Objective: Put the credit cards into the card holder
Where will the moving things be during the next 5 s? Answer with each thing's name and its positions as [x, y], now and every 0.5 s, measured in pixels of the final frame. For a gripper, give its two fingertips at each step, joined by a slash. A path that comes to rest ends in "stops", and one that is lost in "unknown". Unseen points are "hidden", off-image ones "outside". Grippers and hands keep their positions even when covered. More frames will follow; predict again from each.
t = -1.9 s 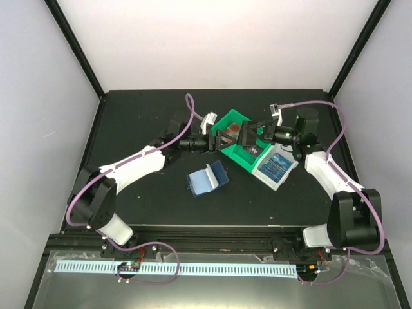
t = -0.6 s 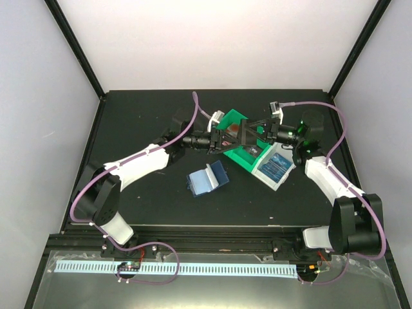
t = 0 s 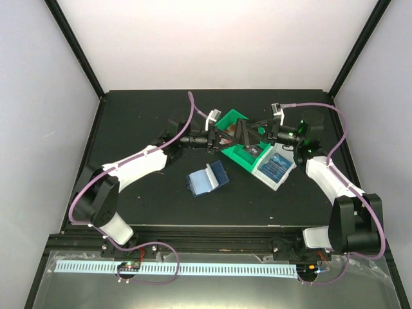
black credit card: [248, 133] [252, 135] [257, 138] [264, 133] [269, 126] [271, 131] [270, 132] [264, 137] [223, 160] [212, 169] [211, 172]
black credit card: [243, 132] [241, 133] [238, 133] [229, 126] [225, 129] [245, 147] [248, 149] [252, 151] hidden [252, 150] [252, 150]
left gripper: [238, 138]/[237, 144] [234, 139]/[234, 143] [232, 138]/[231, 141] [220, 130]/[219, 133] [218, 133]/[217, 136] [240, 148]/[238, 151] [244, 145]/[243, 150] [238, 143]/[238, 151] [205, 171]/[202, 178] [196, 180]/[194, 186] [193, 182]/[193, 188]
right gripper: [249, 125]/[249, 130] [252, 128]/[252, 133] [257, 131]/[257, 136] [265, 126]/[265, 131] [269, 119]/[268, 123] [272, 124]/[271, 129] [271, 125]/[270, 130] [265, 130]/[265, 135] [221, 156]/[222, 161] [212, 164]/[213, 169] [212, 166]/[214, 172]

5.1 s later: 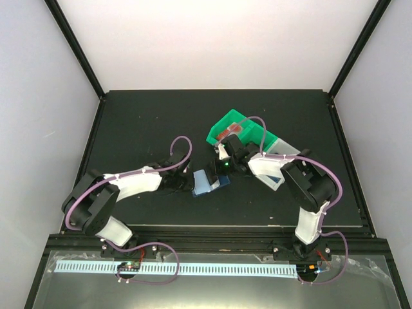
black credit card: [211, 173] [211, 174] [209, 176] [208, 176] [209, 176] [208, 177] [206, 179] [207, 178] [205, 179] [203, 181] [202, 182]
right gripper: [212, 167]/[214, 172] [212, 168]/[213, 173] [210, 171]/[211, 176] [208, 172]/[209, 177] [207, 173]/[209, 178] [207, 173]/[209, 179] [204, 175]/[206, 181] [205, 174]/[207, 180] [203, 175]/[205, 181] stops

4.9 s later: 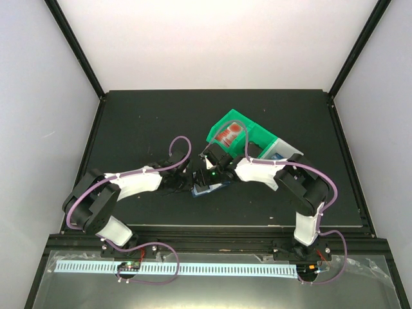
black credit card: [202, 182] [202, 182] [202, 182] [202, 182] [202, 182] [202, 182] [202, 181] [202, 180] [204, 179] [209, 175] [210, 175]
left gripper: [193, 182]/[192, 189] [192, 182]/[191, 189] [196, 182]/[194, 187] [197, 182]/[195, 187] [196, 182]/[194, 187] [196, 182]/[194, 187] [199, 182]/[197, 186] [202, 182]/[200, 185] [206, 180]/[204, 184] [213, 175]/[211, 179] [215, 171]/[213, 175]
right gripper: [199, 176]/[202, 182] [206, 176]/[208, 183] [206, 176]/[208, 183] [206, 176]/[208, 183] [205, 176]/[207, 183] [205, 176]/[207, 183] [206, 176]/[208, 183] [206, 176]/[208, 183] [212, 172]/[214, 179] [220, 171]/[222, 177] [222, 169]/[224, 175]

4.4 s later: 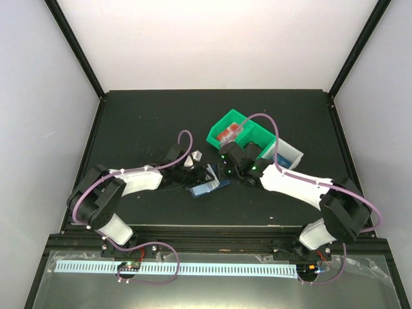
left gripper: [213, 176]/[211, 180] [214, 172]/[212, 176] [215, 168]/[213, 172] [217, 164]/[215, 168] [218, 160]/[216, 164] [219, 156]/[217, 160] [220, 152]/[218, 156] [221, 148]/[219, 153] [222, 144]/[220, 149] [223, 140]/[221, 145] [224, 136]/[223, 141]
right gripper: [219, 171]/[221, 178] [221, 169]/[223, 176] [224, 167]/[226, 174] [226, 165]/[229, 172] [228, 163]/[231, 170] [231, 161]/[234, 167] [233, 159]/[236, 165] [236, 157]/[239, 163] [238, 155]/[241, 161] [240, 153]/[244, 159] [243, 151]/[247, 157]

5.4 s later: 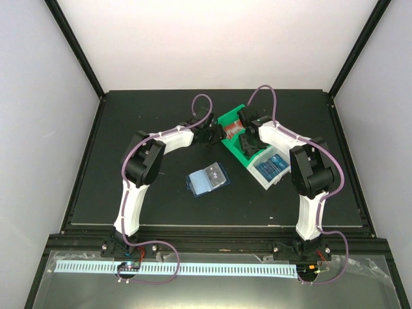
black credit card: [252, 147] [253, 151] [254, 156] [255, 158] stops
green and white card bins: [255, 146] [255, 150] [255, 155] [256, 158] stops
left gripper: [225, 133]/[223, 138] [226, 137]/[224, 142] [226, 140]/[224, 145] stops
right gripper: [245, 150]/[248, 156] [245, 153]/[249, 159] [246, 157]/[250, 162] [246, 158]/[251, 164] [246, 156]/[251, 162] [246, 156]/[251, 161] [246, 156]/[252, 161] [247, 157]/[252, 162] stops

